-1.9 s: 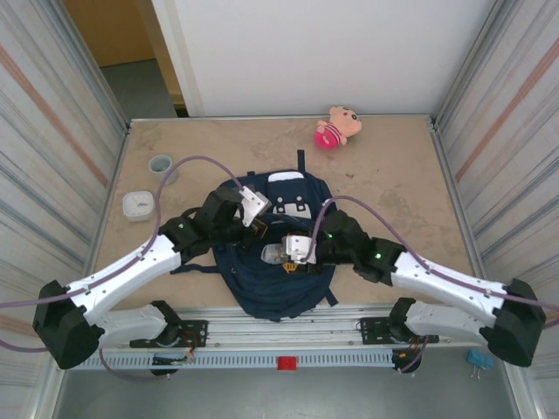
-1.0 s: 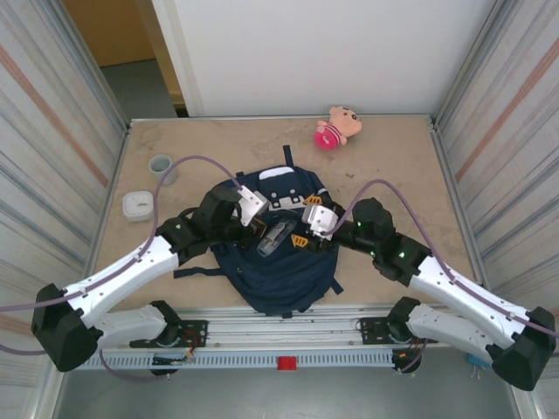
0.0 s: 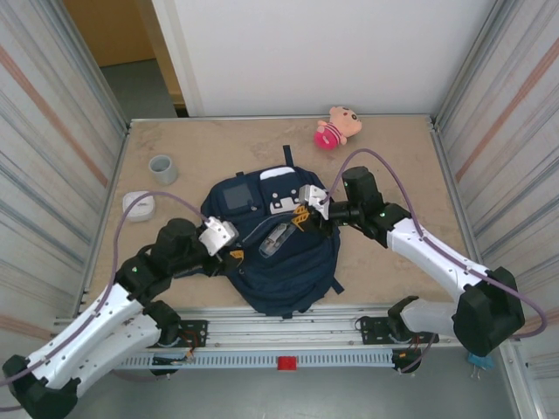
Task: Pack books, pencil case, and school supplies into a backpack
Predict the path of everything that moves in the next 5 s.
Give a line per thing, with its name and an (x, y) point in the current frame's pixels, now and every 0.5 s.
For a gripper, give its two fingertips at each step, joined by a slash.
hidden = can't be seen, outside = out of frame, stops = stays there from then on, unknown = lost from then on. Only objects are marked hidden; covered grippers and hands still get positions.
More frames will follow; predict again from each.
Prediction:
robot's left gripper: (228, 232)/(242, 252) (230, 239)/(237, 256) (242, 251)/(242, 251) (243, 252)/(243, 252) (247, 252)/(247, 252) (256, 264)/(256, 264) (257, 262)/(257, 262) (258, 261)/(258, 262) (259, 262)/(259, 262) (261, 268)/(261, 268) (271, 270)/(271, 270)
robot's right gripper: (292, 218)/(292, 216) (292, 220)/(292, 219) (292, 220)/(292, 218) (277, 247)/(278, 226) (268, 268)/(268, 255) (266, 251)/(266, 249) (281, 253)/(289, 240) (293, 266)/(303, 274) (284, 253)/(288, 261) (279, 250)/(279, 251) (285, 248)/(285, 248)

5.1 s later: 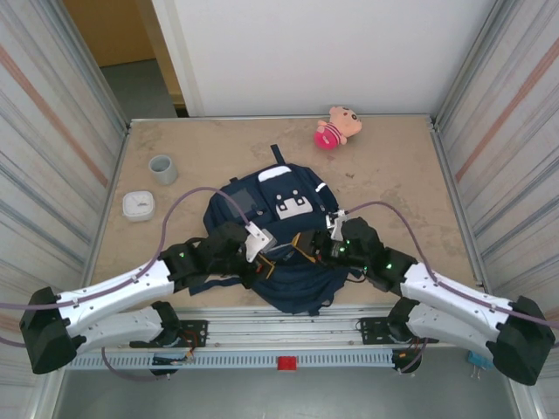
navy blue backpack: (279, 236) (279, 236) (279, 236) (280, 236) (284, 237) (287, 237) (290, 235) stops
robot's left gripper: (273, 267)/(274, 267) (273, 266)/(273, 266) (273, 266)/(273, 266) (272, 267)/(272, 267) (270, 259)/(279, 274) (267, 240)/(265, 268) (284, 251)/(284, 252) (299, 251)/(299, 252) (300, 255)/(300, 256) (299, 254)/(299, 255) (295, 245)/(295, 246)
robot's right gripper: (293, 241)/(299, 247) (302, 254)/(311, 236) (292, 264)/(293, 243) (284, 255)/(284, 254) (290, 254)/(290, 253) (301, 255)/(300, 255) (306, 248)/(307, 240) (319, 247)/(330, 239) (309, 255)/(323, 243) (313, 251)/(315, 250) (315, 246)/(317, 245)

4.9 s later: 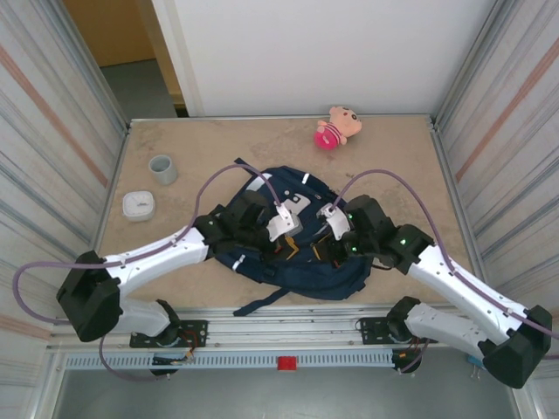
navy blue backpack: (292, 235) (291, 233) (288, 233) (284, 237) (285, 232) (286, 230) (282, 230) (272, 230) (271, 233) (271, 233) (267, 235)
robot's left gripper: (296, 247)/(296, 248) (287, 243)/(287, 244) (242, 228)/(257, 241) (220, 250)/(238, 247) (226, 209)/(242, 201) (242, 239)/(254, 230) (263, 238)/(265, 236) (232, 231)/(233, 230) (255, 231)/(269, 251) (290, 236)/(292, 245) (282, 240)/(282, 242)
robot's right gripper: (316, 246)/(317, 246) (319, 244)/(320, 244) (317, 253)/(318, 253) (287, 268)/(288, 268) (270, 252)/(271, 252) (271, 251)/(272, 251) (270, 253)/(272, 253) (304, 245)/(305, 245) (301, 252)/(302, 252) (302, 251)/(303, 251) (319, 234)/(320, 234)

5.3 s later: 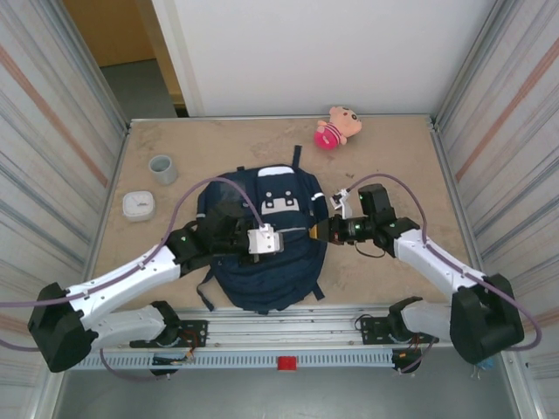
navy blue backpack: (264, 237) (260, 237) (260, 235) (261, 231) (267, 226) (271, 222) stops
robot's left gripper: (279, 244)/(279, 246) (258, 223)/(272, 248) (212, 244)/(236, 247) (211, 215)/(237, 215) (211, 224)/(230, 223) (234, 228)/(250, 226) (184, 190)/(219, 192) (153, 224)/(186, 223) (170, 206)/(200, 208) (167, 193)/(197, 193) (170, 194)/(200, 196)
robot's right gripper: (313, 231)/(314, 231) (321, 205)/(338, 210) (302, 234)/(312, 235) (287, 240)/(303, 240) (296, 230)/(313, 233) (307, 216)/(317, 220) (341, 170)/(369, 173) (364, 202)/(393, 202) (371, 200)/(399, 202) (372, 196)/(400, 198) (372, 196)/(400, 198)

